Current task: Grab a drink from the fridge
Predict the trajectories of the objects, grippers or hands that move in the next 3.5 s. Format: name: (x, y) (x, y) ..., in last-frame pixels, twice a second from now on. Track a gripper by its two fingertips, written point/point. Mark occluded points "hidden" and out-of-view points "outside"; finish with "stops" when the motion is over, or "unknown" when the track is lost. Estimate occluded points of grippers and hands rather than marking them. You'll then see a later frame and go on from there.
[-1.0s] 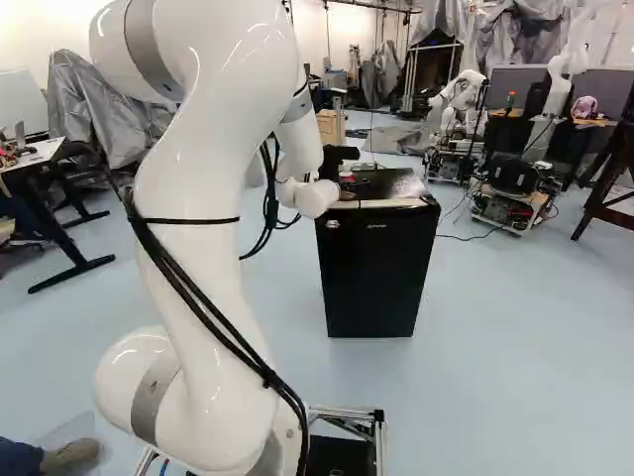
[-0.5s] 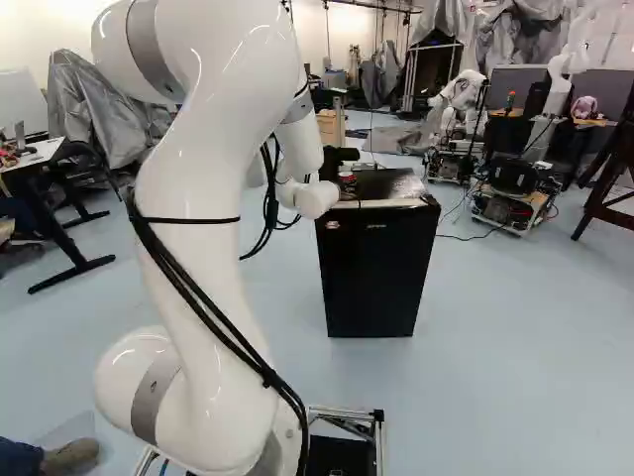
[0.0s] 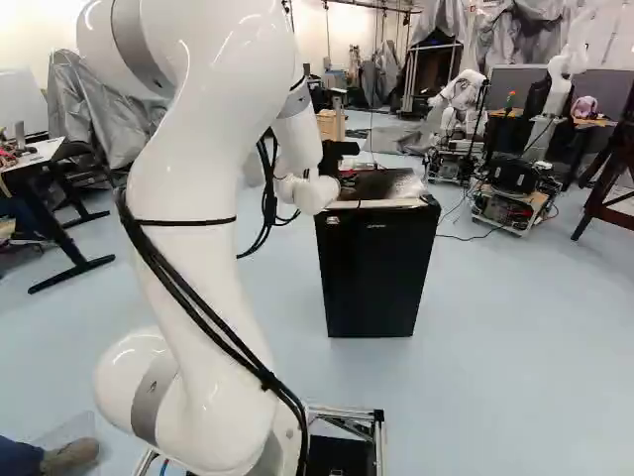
red soda can: (346, 178) (343, 177) (341, 176) (334, 180) (321, 191) (308, 201) (297, 218) (292, 229)
robot's right gripper: (344, 174)/(357, 175) (344, 166)/(357, 167) (341, 168)/(355, 168) (334, 171)/(348, 172) (321, 180)/(336, 181) (306, 196)/(322, 196) (296, 211)/(312, 212) (290, 221)/(307, 221)

